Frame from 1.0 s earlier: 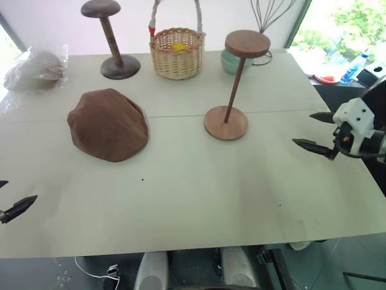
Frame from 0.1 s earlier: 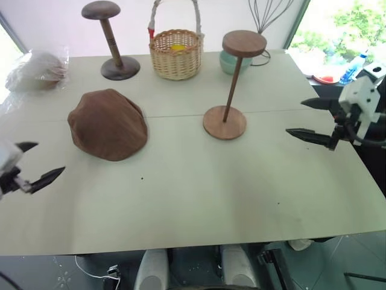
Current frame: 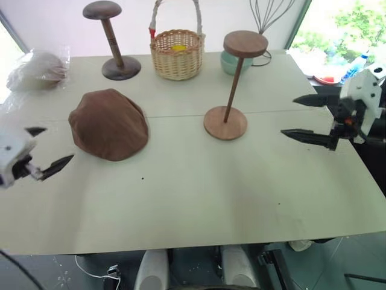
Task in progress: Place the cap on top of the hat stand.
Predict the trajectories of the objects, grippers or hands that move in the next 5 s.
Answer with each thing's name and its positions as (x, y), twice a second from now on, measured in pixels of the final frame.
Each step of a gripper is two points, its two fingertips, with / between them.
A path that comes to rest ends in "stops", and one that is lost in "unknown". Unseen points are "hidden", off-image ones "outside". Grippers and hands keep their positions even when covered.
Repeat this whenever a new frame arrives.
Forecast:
brown flat cap: (109, 125) (109, 125) (109, 125) (115, 123) (106, 123) (105, 117) (111, 88) (167, 14) (282, 8) (251, 61) (252, 64)
left gripper: (47, 129)/(74, 155) (106, 129)/(119, 158) (118, 135)/(131, 156) (125, 131)/(136, 149) (115, 122)/(122, 139) (105, 125)/(110, 131) (104, 94)/(108, 99) (144, 26)/(148, 30) (242, 15)/(244, 21) (230, 54)/(227, 61) (227, 37)/(221, 71)
right gripper: (293, 101)/(280, 131) (261, 100)/(256, 139) (262, 101)/(255, 141) (264, 97)/(258, 140) (264, 94)/(258, 136) (264, 93)/(257, 134) (271, 87)/(262, 127) (304, 65)/(288, 103) (346, 34)/(321, 72) (354, 33)/(326, 71) (334, 49)/(309, 86)

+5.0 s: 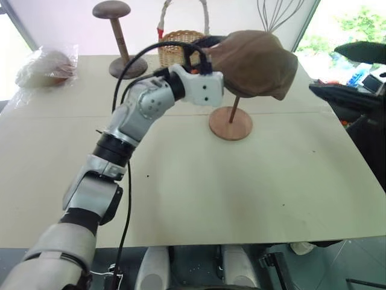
brown flat cap: (252, 64) (248, 65) (243, 64) (243, 62) (244, 58) (242, 59) (244, 51) (247, 44) (240, 65) stops
left gripper: (227, 37)/(221, 71) (179, 7)/(195, 56) (138, 60)/(138, 86) (144, 60)/(144, 81) (146, 59)/(145, 80) (147, 59)/(147, 80) (146, 56)/(145, 77) (144, 53)/(144, 74) (141, 50)/(143, 72) (147, 52)/(147, 74) (143, 54)/(143, 76)
right gripper: (334, 49)/(309, 86) (320, 64)/(296, 103) (270, 73)/(245, 117) (227, 59)/(208, 98) (221, 63)/(216, 80) (220, 66)/(219, 74) (237, 56)/(237, 66) (258, 54)/(258, 65) (254, 77)/(249, 98) (292, 76)/(266, 112) (324, 68)/(303, 112)

